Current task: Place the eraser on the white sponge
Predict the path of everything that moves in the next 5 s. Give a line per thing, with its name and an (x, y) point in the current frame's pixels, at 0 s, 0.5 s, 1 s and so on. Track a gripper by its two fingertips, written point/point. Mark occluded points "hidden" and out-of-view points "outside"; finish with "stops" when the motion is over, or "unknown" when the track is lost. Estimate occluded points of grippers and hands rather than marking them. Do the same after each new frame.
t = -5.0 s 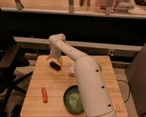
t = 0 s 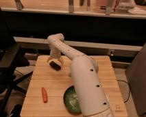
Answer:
robot's right gripper: (62, 66)/(49, 63) (62, 66)/(49, 64) (63, 66)/(50, 64) (63, 66)/(50, 64) (63, 66)/(50, 64) (64, 66)/(51, 64) (63, 66)/(50, 64) (62, 66)/(49, 66) (62, 68)/(49, 68) (59, 69)/(52, 69) (54, 68)/(53, 68)

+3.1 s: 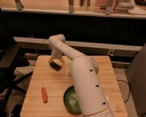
black eraser: (55, 66) (55, 66) (55, 66) (55, 66) (53, 65) (54, 65) (55, 64) (56, 64) (56, 63) (57, 63) (58, 62)
robot's right gripper: (63, 66)/(50, 64) (62, 67)/(49, 66) (62, 68)/(49, 68) (58, 69)/(52, 69) (53, 67)/(53, 67) (52, 64)/(50, 64) (58, 65)/(52, 65) (57, 66)/(54, 65) (58, 66)/(53, 66) (57, 66)/(56, 65) (61, 65)/(54, 65)

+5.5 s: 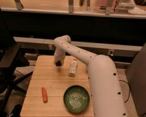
black eraser: (59, 62) (60, 61) (61, 62) (63, 62) (64, 63) (63, 63) (63, 63) (64, 65) (66, 66) (68, 67) (72, 68)
robot's right gripper: (61, 66)/(56, 65) (63, 66)/(56, 65) (63, 65)/(59, 65) (64, 66)/(62, 66) (65, 67)/(64, 67) (63, 66)/(62, 66) (63, 66)/(62, 66) (64, 68)/(63, 68) (66, 69)/(65, 69) (68, 70)/(67, 70) (71, 71)/(71, 70)

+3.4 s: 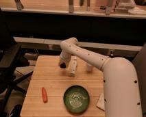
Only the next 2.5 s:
black eraser: (63, 64) (65, 66) (67, 67) (71, 68) (73, 69) (74, 69)
robot's right gripper: (64, 67)/(63, 67) (65, 69)/(65, 69) (67, 70)/(66, 70) (71, 70)/(70, 70) (73, 71)/(72, 71) (74, 72)/(74, 72)

